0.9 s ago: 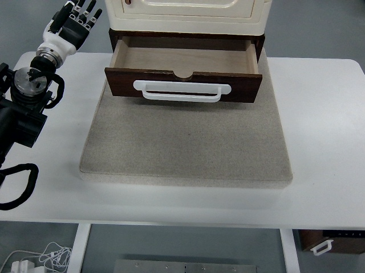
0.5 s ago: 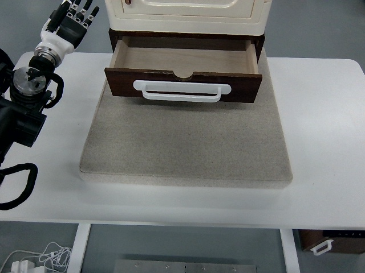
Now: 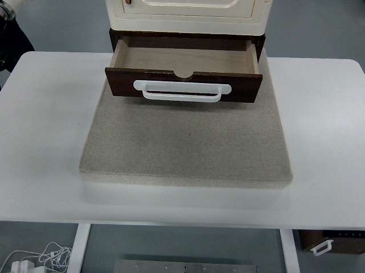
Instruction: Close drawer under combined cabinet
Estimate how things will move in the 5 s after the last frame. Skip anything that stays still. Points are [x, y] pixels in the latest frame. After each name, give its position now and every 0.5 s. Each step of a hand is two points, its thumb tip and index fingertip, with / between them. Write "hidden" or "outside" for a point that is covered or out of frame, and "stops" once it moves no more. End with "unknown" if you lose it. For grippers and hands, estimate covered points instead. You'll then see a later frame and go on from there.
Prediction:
dark wooden drawer with white handle: [184, 71] [184, 71] [184, 71] [184, 71] [184, 71] [184, 71] [184, 71] [184, 66] [185, 62] [185, 57] [186, 55]
black and white robot hand: outside outside outside outside [246, 152]/[286, 98] [217, 155]/[248, 110] [188, 157]/[211, 122] [185, 146]/[205, 114] [182, 133]/[199, 104] [178, 119]/[191, 91] [182, 115]/[195, 84]

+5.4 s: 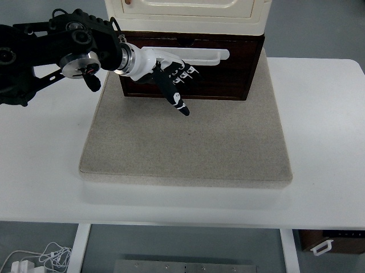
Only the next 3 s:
black and white robot hand: [188, 114]/[202, 80] outside outside outside outside outside [75, 2]/[87, 0]

